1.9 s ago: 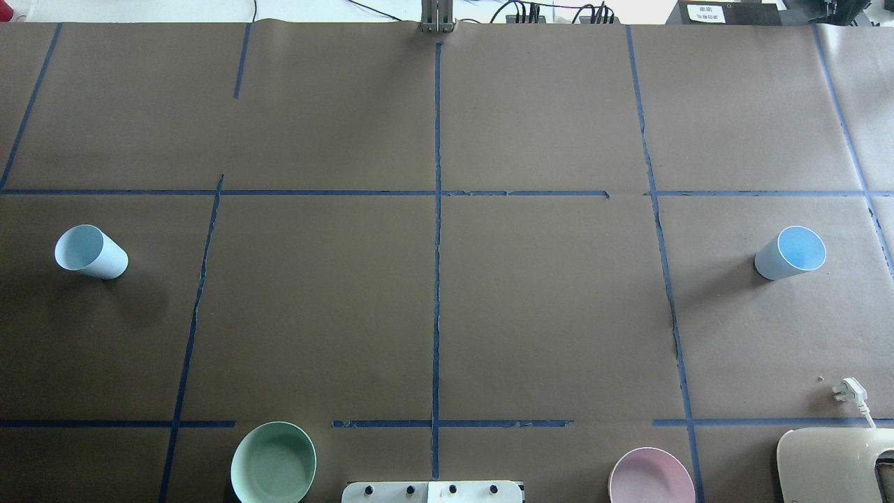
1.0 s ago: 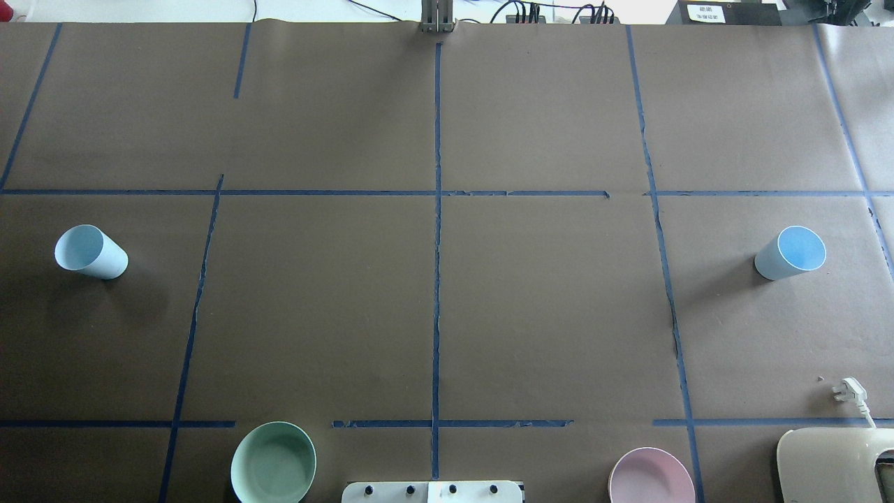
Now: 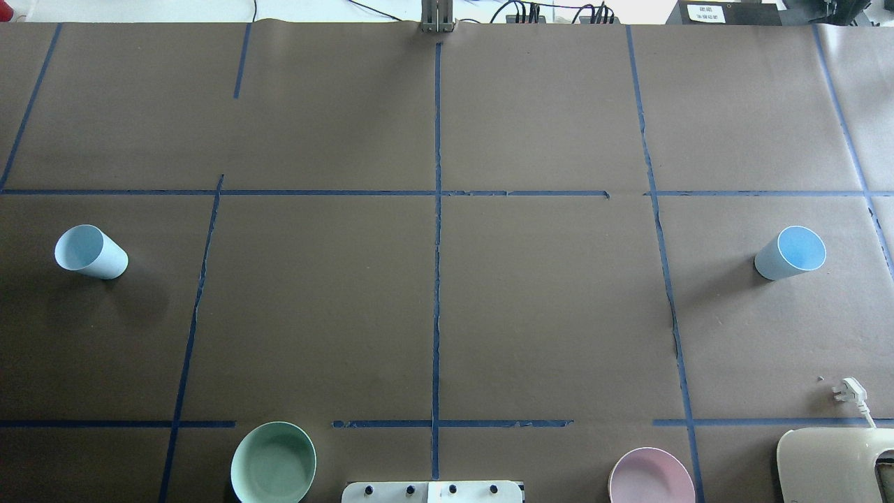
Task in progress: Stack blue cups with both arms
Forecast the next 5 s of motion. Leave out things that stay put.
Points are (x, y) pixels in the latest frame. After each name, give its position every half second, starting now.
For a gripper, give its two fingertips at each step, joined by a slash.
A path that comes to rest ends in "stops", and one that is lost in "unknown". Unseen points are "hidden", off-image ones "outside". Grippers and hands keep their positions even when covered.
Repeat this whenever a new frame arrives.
pale blue cup: (91, 251) (91, 251) (91, 251) (91, 251) (91, 251) (94, 253) (98, 254) (181, 233) (296, 224) (362, 239) (428, 254)
robot's left gripper: outside outside outside/(0, 201) (18, 242)/(70, 233) (41, 259)/(92, 251) (55, 262)/(94, 256) (85, 260)/(87, 260) (137, 230)/(139, 229) (304, 244)/(306, 243) (409, 261)/(411, 260) (418, 263)/(420, 262)

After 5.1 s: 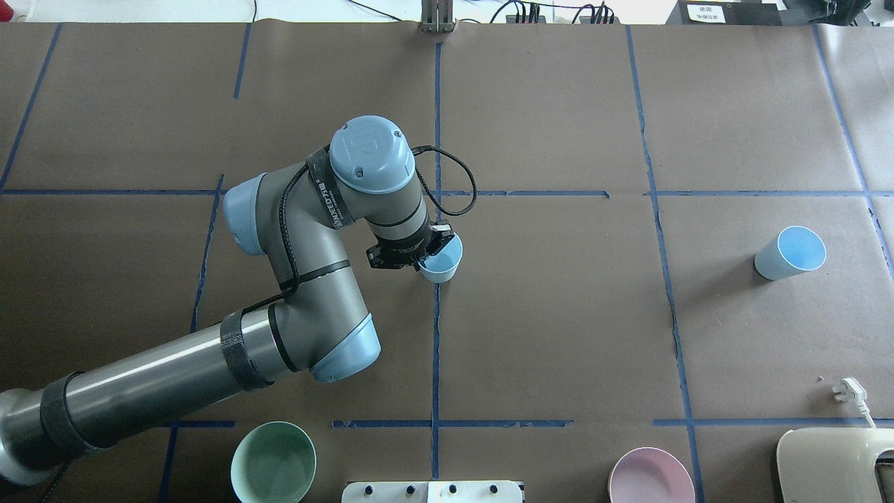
robot's left gripper: (418, 265)/(420, 264) (416, 271)/(421, 269) (392, 273)/(431, 260) (368, 280)/(421, 262) (299, 269)/(359, 253) (174, 248)/(239, 242) (84, 241)/(153, 238) (14, 225)/(84, 225) outside/(51, 216) outside outside
robot's right gripper: outside outside outside outside outside outside (854, 216)/outside (815, 244)/(861, 250) (800, 263)/(848, 266) (797, 264)/(820, 266) (794, 256)/(795, 256)

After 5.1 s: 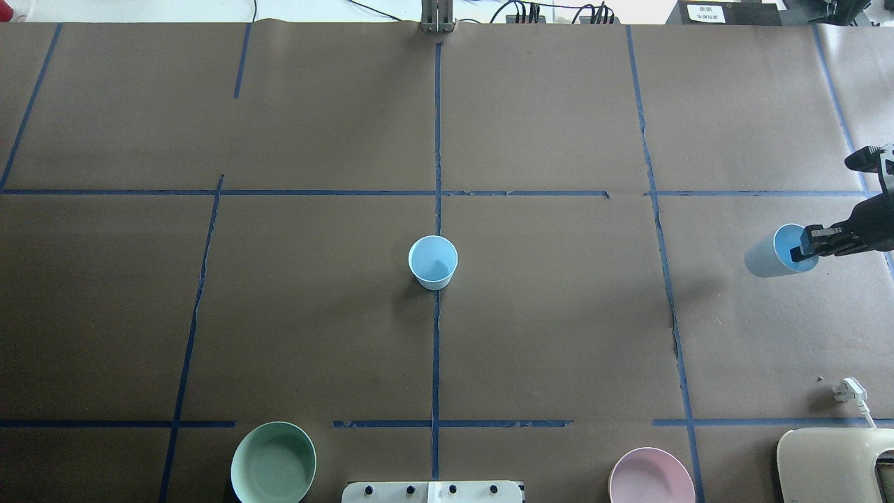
blue cup: (782, 250) (716, 203) (593, 179) (504, 214) (423, 231) (425, 229) (429, 230) (432, 237) (434, 250) stops
robot's right gripper: (788, 250)/(789, 251) (714, 195)/(715, 195) (596, 196)/(598, 196) (489, 242)/(491, 242) (443, 241)/(445, 241) (447, 239)/(448, 239) (452, 240)/(453, 240) (451, 241)/(459, 243) (435, 235)/(476, 245) (426, 229)/(483, 244) (492, 199)/(550, 214)

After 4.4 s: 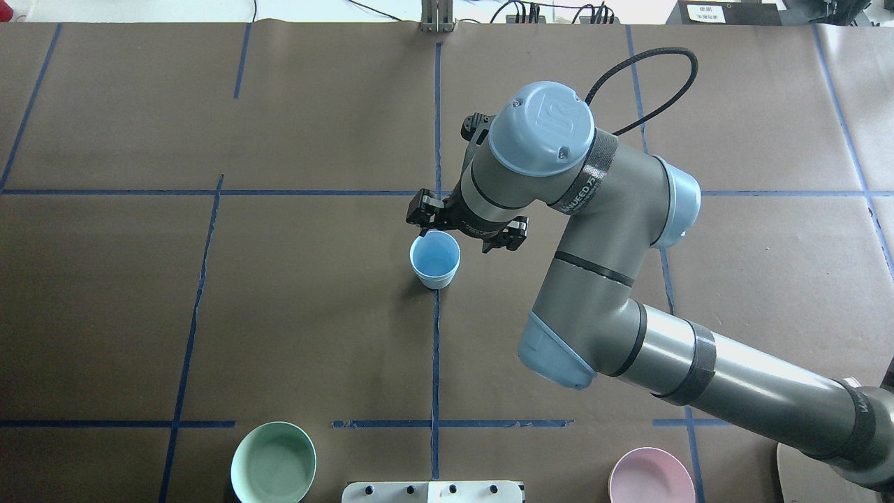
robot's right gripper: (427, 230)/(483, 245) (468, 207)/(526, 224) (610, 170)/(668, 176) (801, 163)/(855, 155) outside outside outside outside stops

